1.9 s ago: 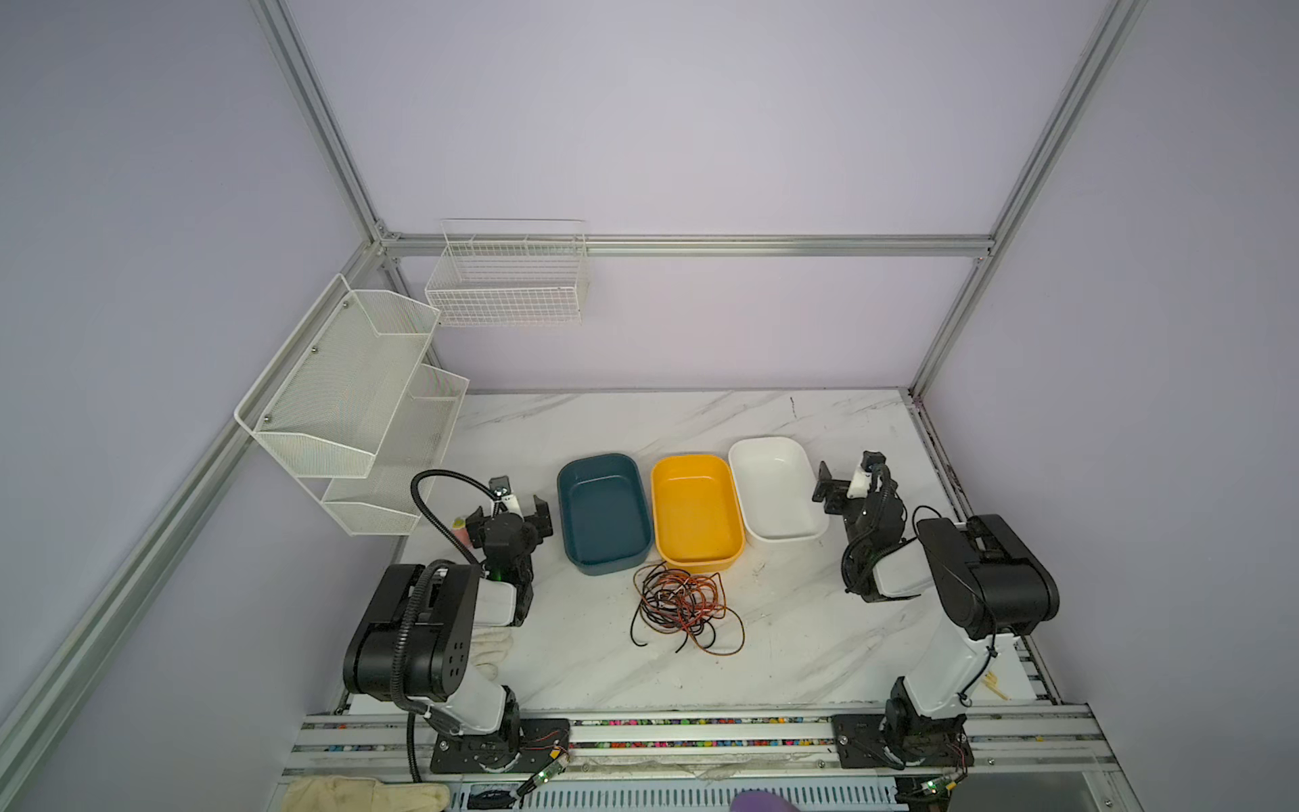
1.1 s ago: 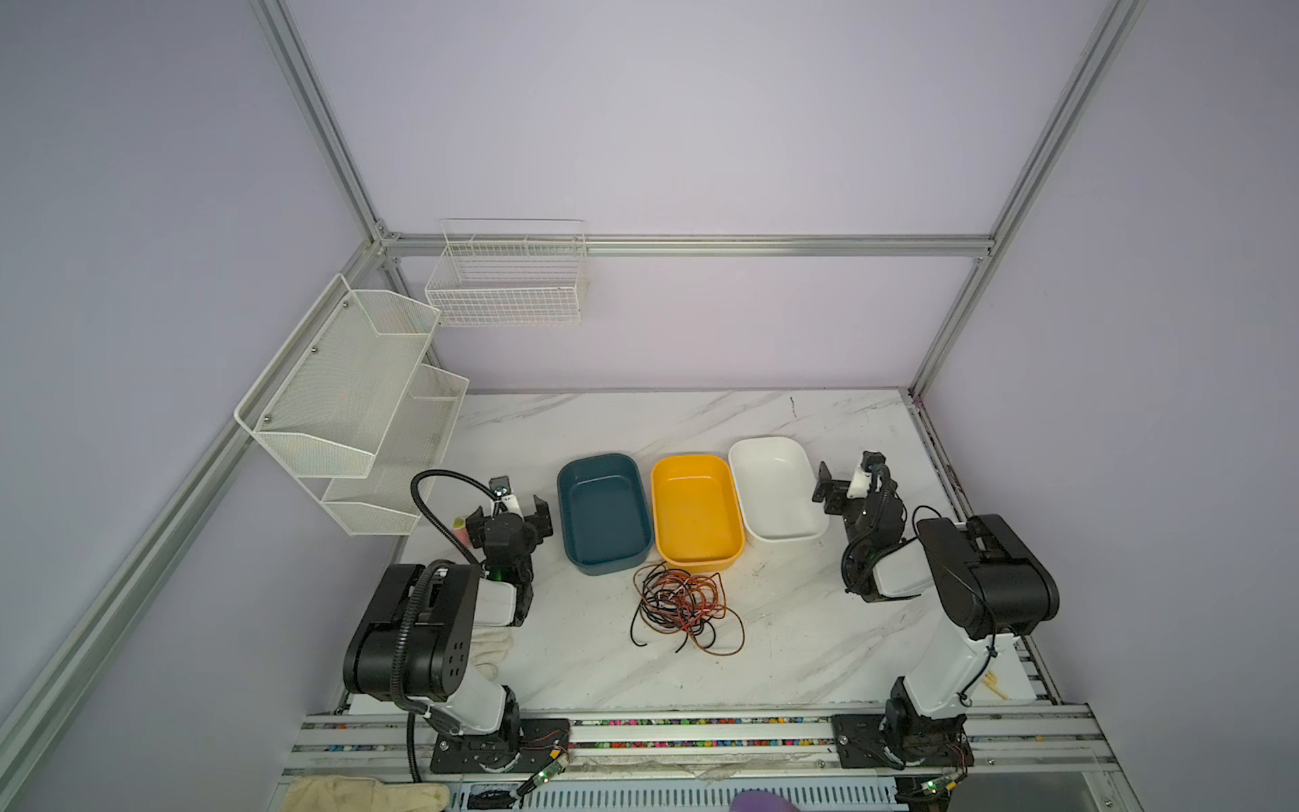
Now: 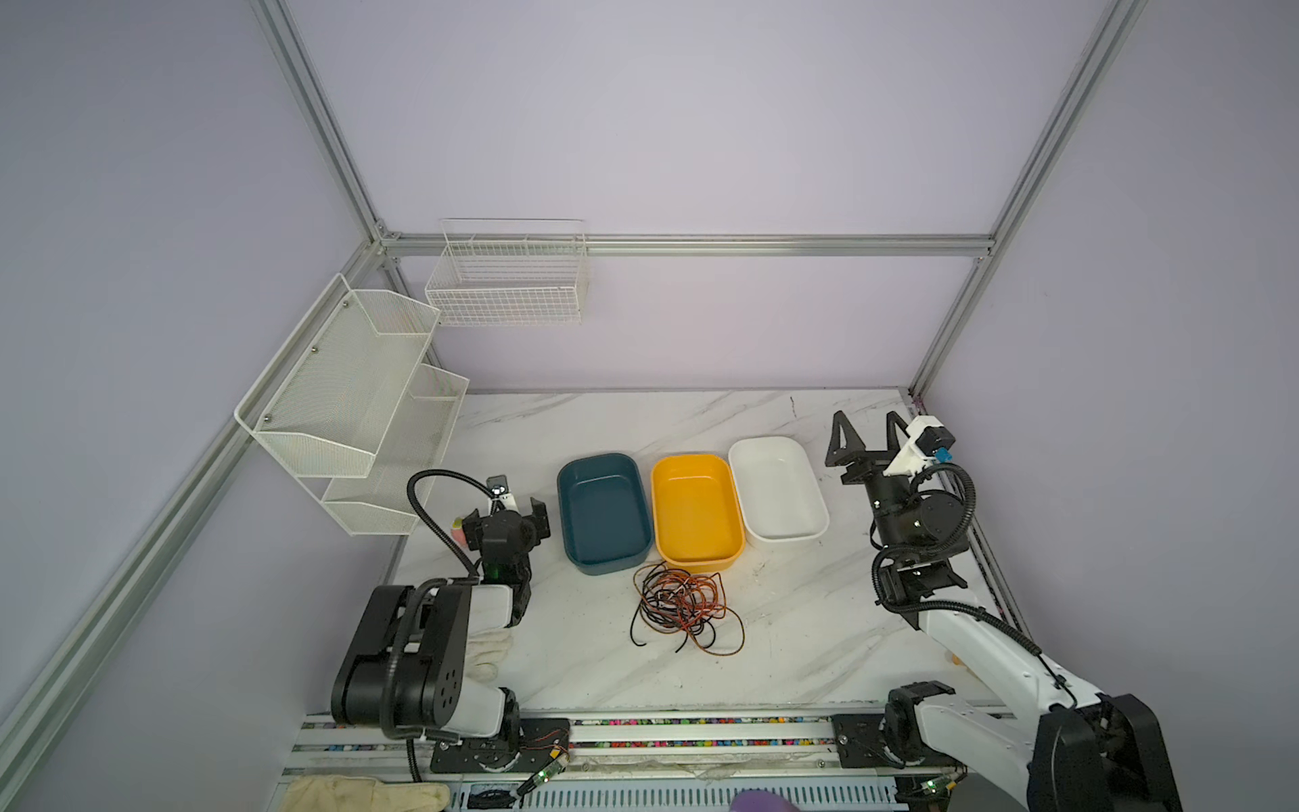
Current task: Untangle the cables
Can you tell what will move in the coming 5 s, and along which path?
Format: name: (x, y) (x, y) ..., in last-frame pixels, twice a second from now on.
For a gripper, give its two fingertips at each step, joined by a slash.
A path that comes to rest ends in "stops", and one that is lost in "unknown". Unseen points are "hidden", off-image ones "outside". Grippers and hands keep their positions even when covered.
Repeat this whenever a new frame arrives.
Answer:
black cable: (678, 601) (678, 601) (678, 601) (678, 601) (678, 601) (678, 601) (676, 601) (674, 601) (669, 601) (674, 588) (684, 564)
robot's left gripper: (479, 510)/(530, 501) (481, 461)/(527, 438) (528, 493)/(566, 476) (552, 544)/(593, 526) (564, 568)/(607, 550) (578, 576)/(619, 557) (590, 580)/(631, 561) (603, 584)/(643, 567) (618, 580)/(651, 564) (635, 571)/(652, 563) (634, 570)/(654, 561)
robot's right gripper: (837, 415)/(886, 415) (810, 415)/(835, 417) (712, 509)/(742, 503) (660, 607)/(687, 593) (663, 603)/(688, 595) (670, 604)/(692, 597) (674, 607)/(687, 602) (674, 607)/(677, 606) (673, 596)/(675, 594) (687, 578)/(689, 576) (707, 558)/(709, 557)

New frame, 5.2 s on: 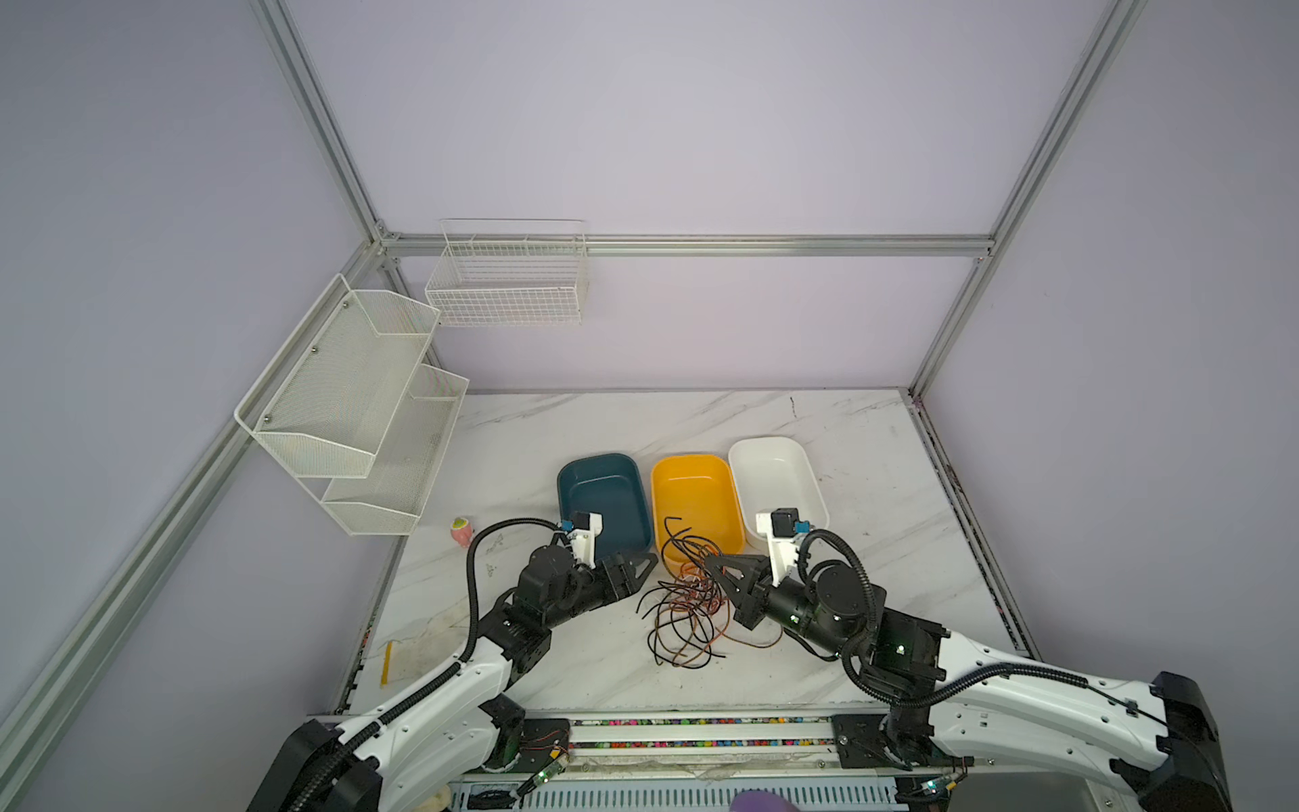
robot's left gripper: (635, 568)/(656, 559) (638, 559)/(659, 553) (642, 561)/(658, 563) (652, 568)/(666, 569) (661, 575)/(671, 576) (666, 577)/(670, 578) (665, 580)/(665, 581) (654, 577)/(666, 581) (664, 566)/(671, 571) (669, 577)/(671, 578) (669, 549)/(670, 549)

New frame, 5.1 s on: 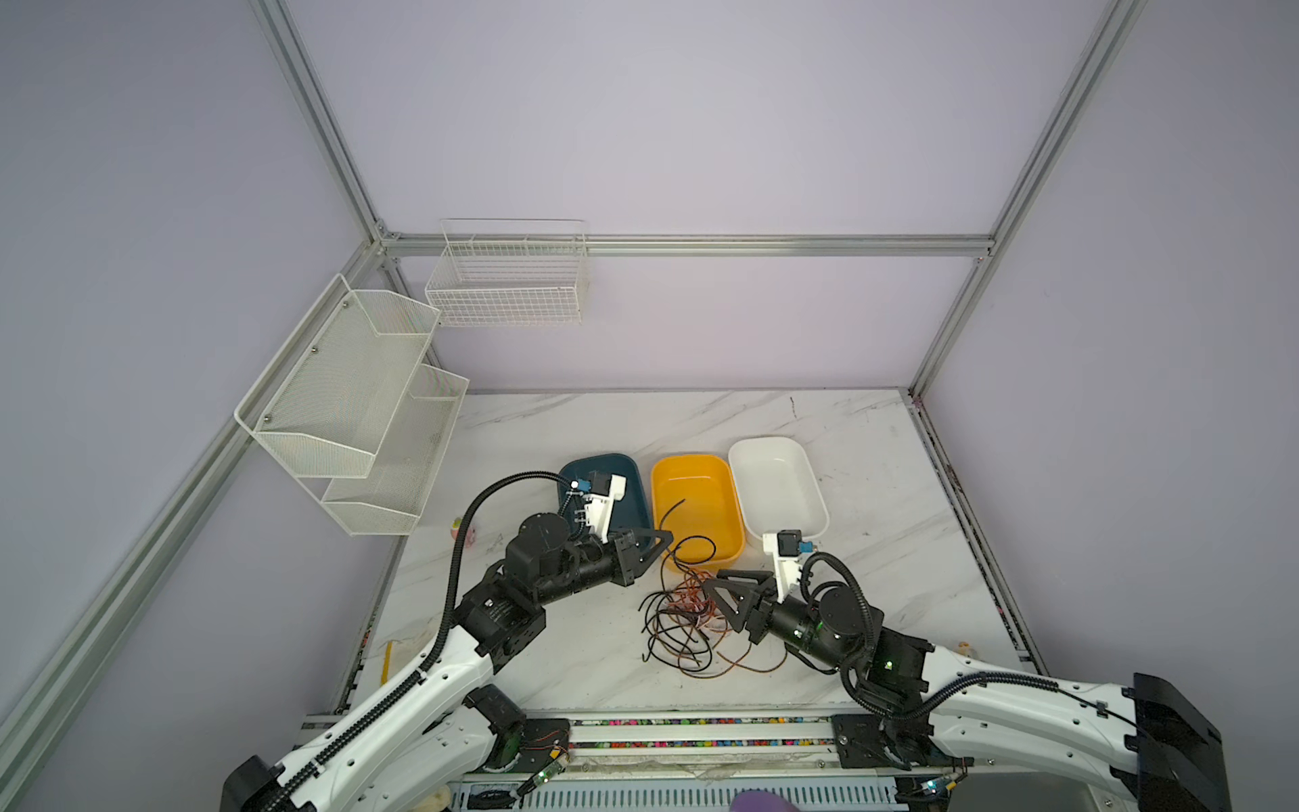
black cable: (690, 550) (691, 529) (691, 509) (685, 498) (678, 488) (676, 490) (674, 501) (680, 516) (700, 526) (710, 526) (721, 520)
black cable: (676, 611) (675, 609) (673, 607) (670, 607) (667, 607) (664, 607) (664, 604) (669, 595) (678, 587) (686, 577) (691, 569)
robot's left gripper: (670, 537)/(671, 537) (683, 504)/(684, 504) (682, 461)/(683, 462) (673, 425)/(673, 425) (669, 437)/(670, 437) (672, 454)/(673, 454) (668, 463)/(669, 464) (652, 493)/(677, 502) (651, 541)/(679, 554) (664, 567)/(684, 583) (673, 566)/(692, 580)
robot's right gripper: (706, 582)/(719, 573) (699, 585)/(713, 576) (688, 583)/(698, 577) (695, 597)/(717, 584) (711, 576)/(729, 560) (659, 547)/(683, 520) (655, 534)/(656, 532) (682, 512)/(684, 509) (697, 485)/(699, 484) (710, 470)/(712, 469) (713, 469)/(715, 468)

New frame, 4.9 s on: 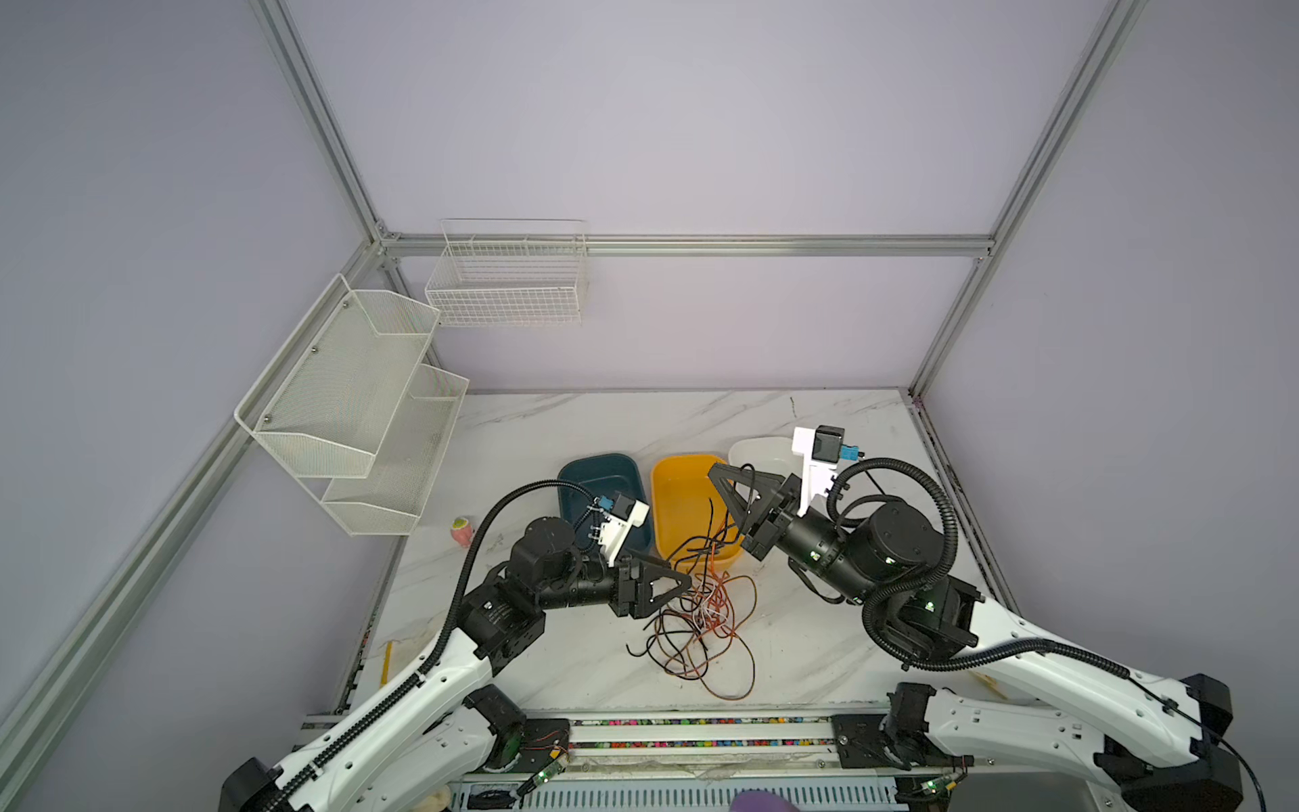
black cable: (721, 520) (723, 520) (723, 518) (769, 496) (791, 484) (805, 481) (814, 480) (822, 479) (807, 480) (785, 482) (771, 485)
black cable: (690, 570) (694, 562) (698, 558) (701, 554) (694, 555) (669, 551) (632, 548) (594, 545) (593, 539) (600, 532) (606, 525)
robot's left gripper: (671, 568)/(689, 581) (688, 565)/(699, 574) (692, 570)/(693, 570) (673, 593)/(674, 593) (644, 600)/(645, 600) (604, 577)/(605, 578) (556, 547)/(557, 548) (558, 527)/(559, 528) (575, 506)/(577, 506) (585, 497)/(586, 498) (596, 496)/(597, 496)
robot's right gripper: (711, 471)/(712, 469) (717, 468)/(718, 466) (734, 458)/(735, 457) (780, 442)/(782, 441) (821, 437)/(823, 437) (842, 443)/(845, 444) (860, 457)/(863, 458) (855, 454)/(857, 456) (812, 446)/(814, 447) (789, 457)/(792, 458) (784, 473)/(792, 476)

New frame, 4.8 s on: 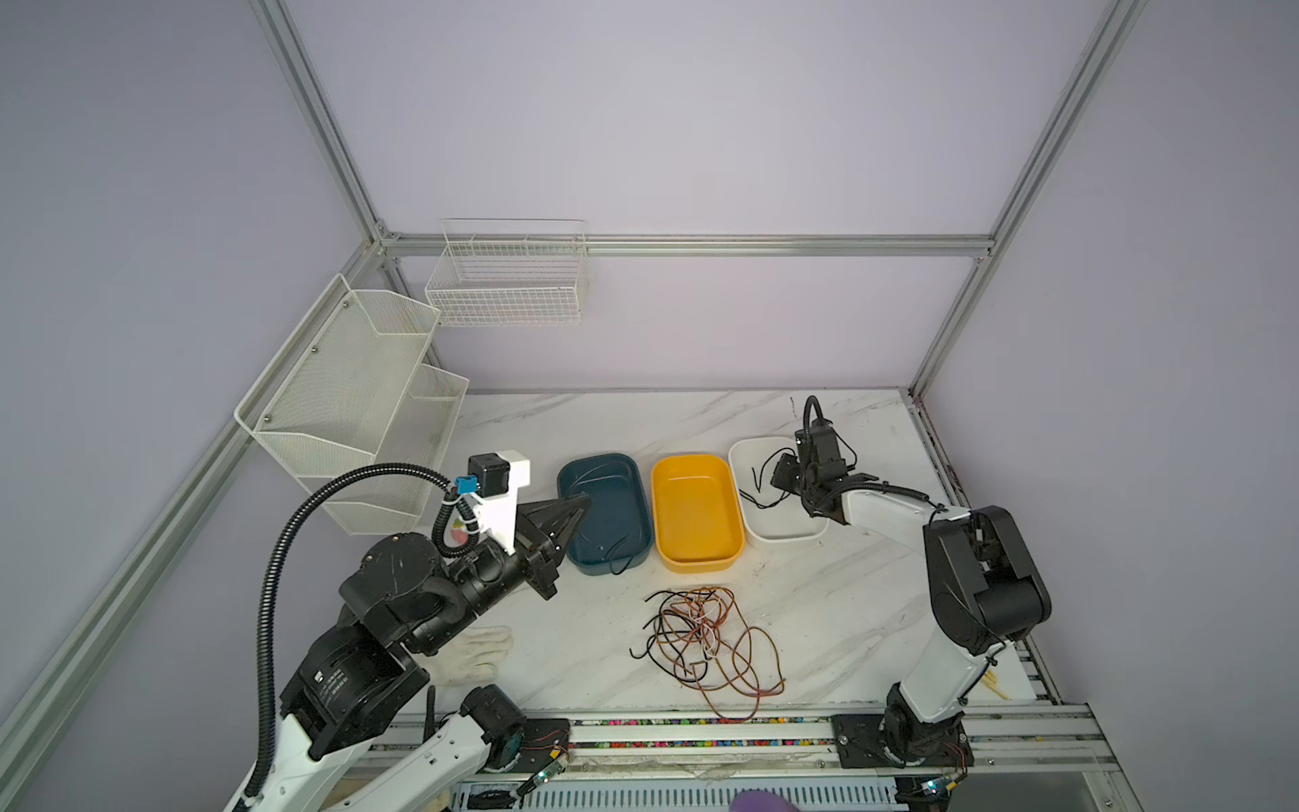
black cable: (605, 528) (607, 522) (627, 512) (668, 489) (725, 450) (767, 436) (786, 456) (792, 484) (792, 488) (788, 495) (787, 498)
robot's left gripper: (592, 497)/(593, 498) (601, 494)/(602, 494) (617, 490)/(618, 490) (656, 475)/(657, 475) (713, 421)/(714, 422) (765, 401)/(766, 402) (788, 420)/(788, 420) (782, 464)/(783, 464) (769, 463)/(770, 463) (756, 474)/(757, 474) (751, 470)/(760, 473)
robot's right gripper: (786, 469)/(788, 469) (782, 469)/(803, 476) (785, 462)/(809, 469) (801, 437)/(835, 446) (834, 454)/(882, 468) (887, 476)/(937, 494) (920, 493)/(974, 511) stops

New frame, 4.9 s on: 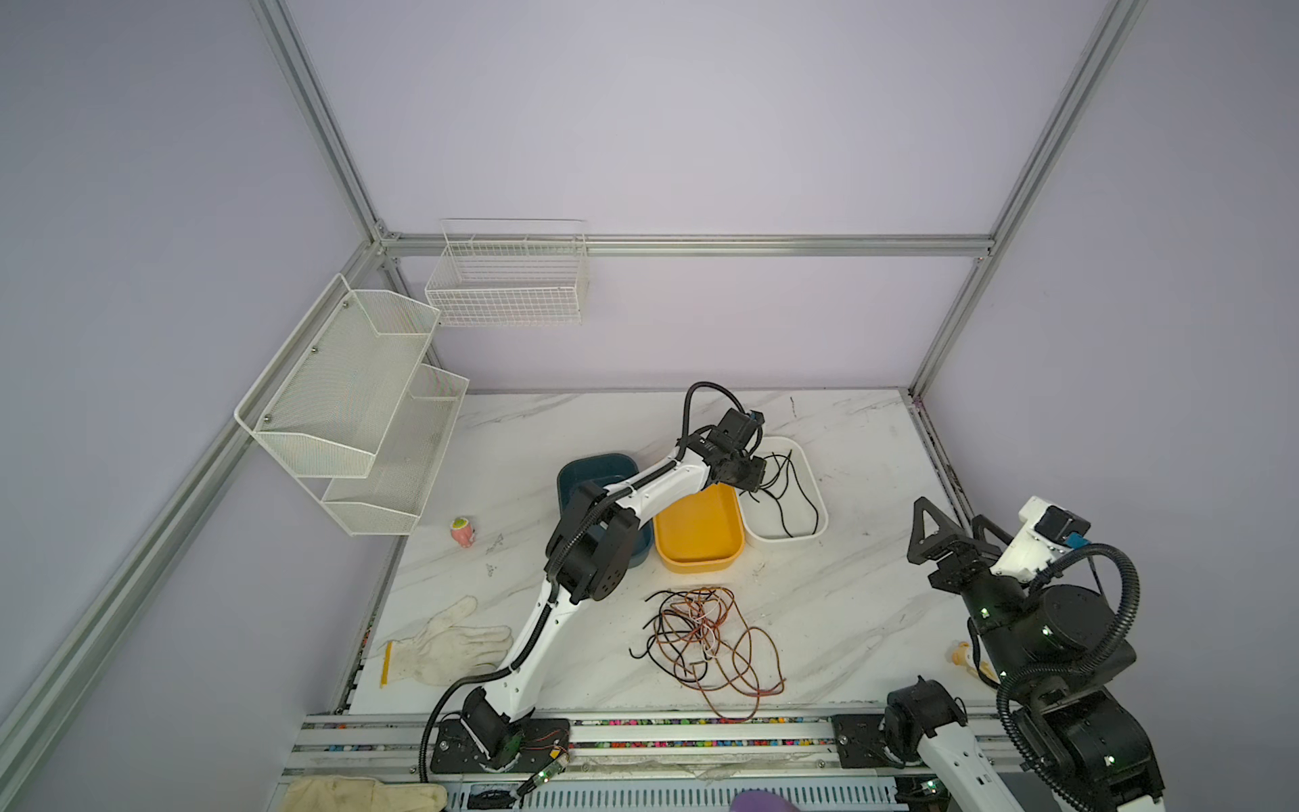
black cable: (670, 633) (670, 633) (670, 633) (670, 633) (670, 633) (670, 633) (666, 630) (657, 625) (622, 612) stops
red cable: (696, 633) (696, 633) (696, 633) (696, 633) (696, 633) (696, 633) (693, 630) (683, 625) (650, 612) stops
orange cable: (731, 656) (731, 656) (731, 656) (731, 656) (731, 656) (731, 656) (725, 652) (714, 648) (679, 639) stops
robot's left gripper: (753, 472)/(757, 474) (749, 462)/(768, 469) (725, 371)/(773, 387) (622, 394)/(675, 400) (559, 459)/(618, 464) (533, 482)/(594, 486) stops
robot's right gripper: (919, 499)/(974, 517) (919, 499)/(974, 517) (888, 490)/(943, 505) (826, 491)/(868, 498) (731, 560)/(772, 556) (693, 628)/(733, 618) (678, 629)/(710, 621) (662, 595)/(666, 593) (629, 587)/(648, 577) (653, 580)/(674, 570) (658, 600)/(683, 584)

